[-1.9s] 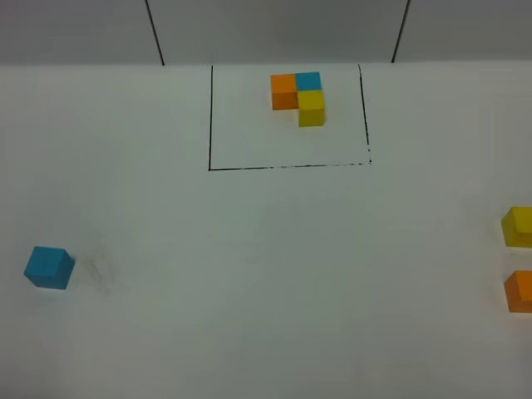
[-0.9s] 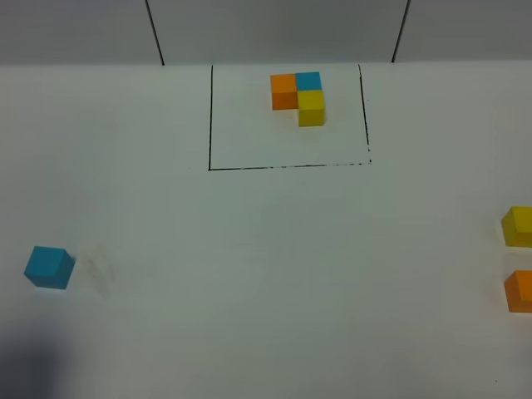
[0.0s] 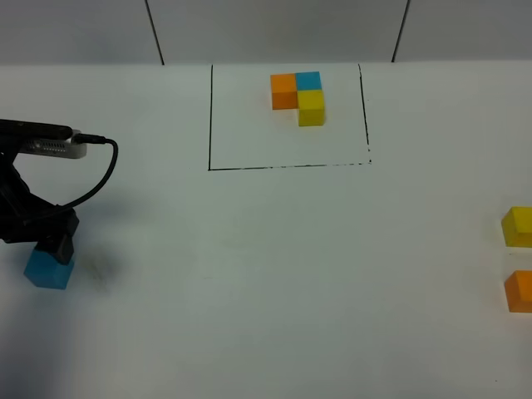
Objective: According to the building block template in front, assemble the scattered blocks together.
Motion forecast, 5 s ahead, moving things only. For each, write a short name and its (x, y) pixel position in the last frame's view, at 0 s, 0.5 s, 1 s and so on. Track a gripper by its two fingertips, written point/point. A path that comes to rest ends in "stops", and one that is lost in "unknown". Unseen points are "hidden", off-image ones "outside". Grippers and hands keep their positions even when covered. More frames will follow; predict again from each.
blue cube: (50, 268) (50, 268) (49, 268) (48, 268) (112, 229) (209, 178) (287, 167) (316, 169) (313, 179) (314, 191) (315, 192)
left gripper: (50, 258)/(63, 228) (43, 274)/(56, 245) (43, 276)/(55, 250) (43, 278)/(54, 255) (108, 240)/(117, 219) (204, 191)/(213, 170) (283, 182)/(287, 158) (313, 184)/(315, 160) (311, 193)/(313, 169) (312, 204)/(313, 180) (313, 205)/(314, 181)

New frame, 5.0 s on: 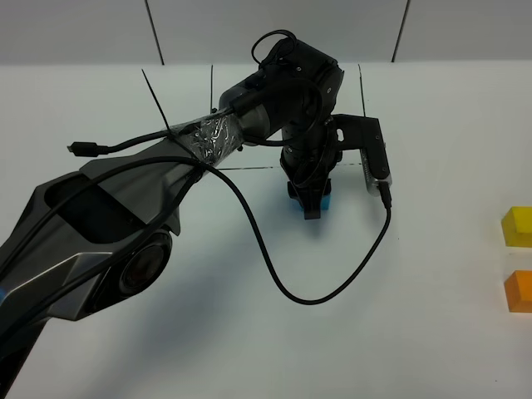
left gripper: (313, 205)/(314, 181) (313, 221)/(314, 173) outside outside outside outside outside outside outside outside outside

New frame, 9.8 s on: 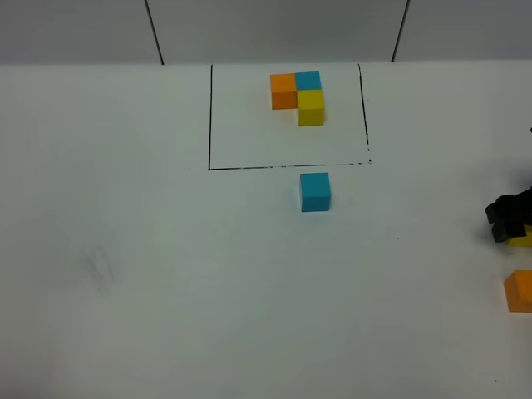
yellow cube: (520, 227) (520, 229) (488, 209) (394, 218) (331, 225) (319, 227) (316, 224) (317, 221) stops
right gripper: (500, 235)/(530, 233) (508, 238)/(530, 233) (471, 219)/(507, 214) (377, 228)/(413, 225) (314, 235)/(349, 233) (303, 238)/(335, 235) (300, 236)/(332, 234) (301, 234)/(332, 231) (301, 232)/(333, 229) (302, 231)/(333, 228) (299, 230)/(339, 226)

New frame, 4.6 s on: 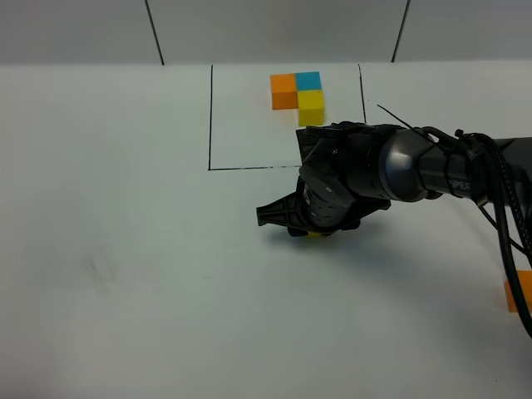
right gripper: (302, 231)/(333, 228) (299, 230)/(340, 226) (296, 228)/(346, 224) (291, 219)/(355, 214) (408, 225)/(475, 218) (480, 261)/(517, 256) (504, 283)/(530, 280) (493, 289)/(530, 286) (496, 291)/(530, 288) (510, 278)/(530, 265) (407, 227)/(417, 204)

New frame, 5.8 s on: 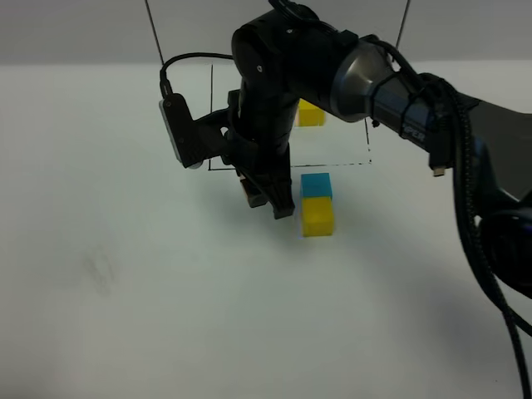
orange cube: (261, 182) (270, 184) (279, 190) (279, 190) (279, 191) (278, 191) (279, 192) (280, 192) (284, 193) stops
right gripper: (260, 203)/(255, 177) (267, 200)/(266, 175) (275, 206)/(276, 180) (275, 207)/(276, 180) (275, 207)/(276, 181) (275, 208)/(276, 181) (274, 208)/(276, 181) (276, 208)/(277, 181) (280, 209)/(282, 182) stops

